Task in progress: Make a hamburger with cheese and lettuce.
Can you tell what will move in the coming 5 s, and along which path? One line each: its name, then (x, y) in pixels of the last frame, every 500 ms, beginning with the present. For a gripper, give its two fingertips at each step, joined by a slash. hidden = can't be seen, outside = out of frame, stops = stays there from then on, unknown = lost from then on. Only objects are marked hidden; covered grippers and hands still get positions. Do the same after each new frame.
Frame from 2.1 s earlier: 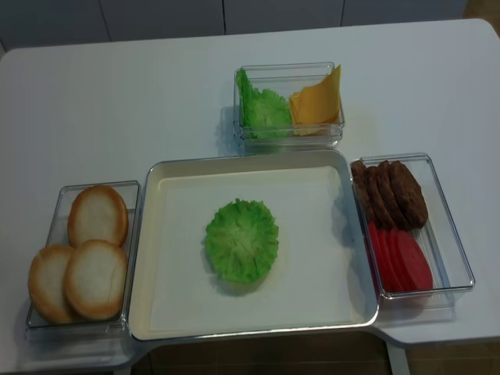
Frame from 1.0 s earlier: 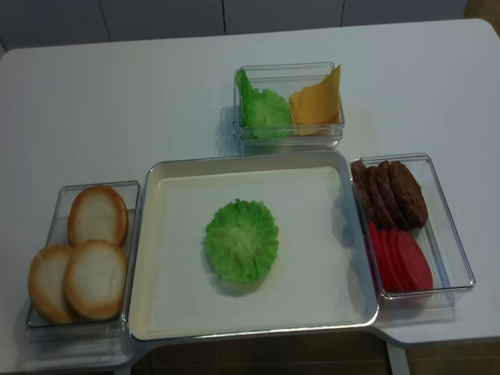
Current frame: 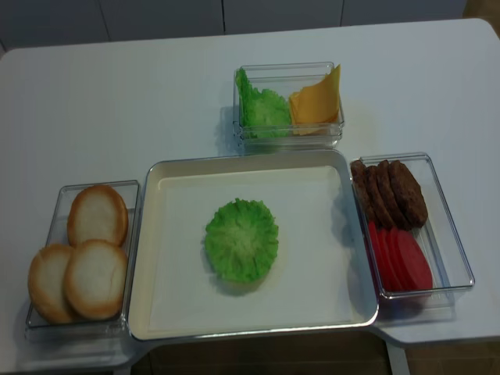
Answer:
red tomato slice: (379, 255) (379, 255) (379, 255) (379, 255) (379, 255) (379, 255) (380, 256) (380, 256) (380, 256) (384, 254) (392, 245)
black robot gripper: outside outside outside (408, 210)/(454, 209) (370, 246)/(404, 241) (360, 255)/(388, 249) (365, 254)/(386, 250) (372, 253)/(384, 251) (373, 253)/(384, 251) (379, 243)/(390, 241) (387, 231)/(400, 230)

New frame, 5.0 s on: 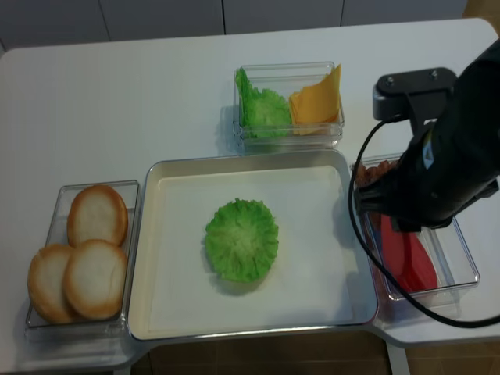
red tomato slice: (392, 245) (392, 212) (345, 189) (287, 197) (271, 211) (265, 222) (262, 225) (244, 239) stops
black robot gripper: (387, 231)/(400, 230) (386, 198)/(403, 197) (337, 174)/(352, 172) (276, 186)/(289, 182) (260, 202)/(271, 197) (254, 213)/(265, 208) (251, 216)/(263, 209) (221, 235)/(261, 210) (237, 218)/(282, 192) (345, 141)/(388, 130) (416, 116)/(458, 114)

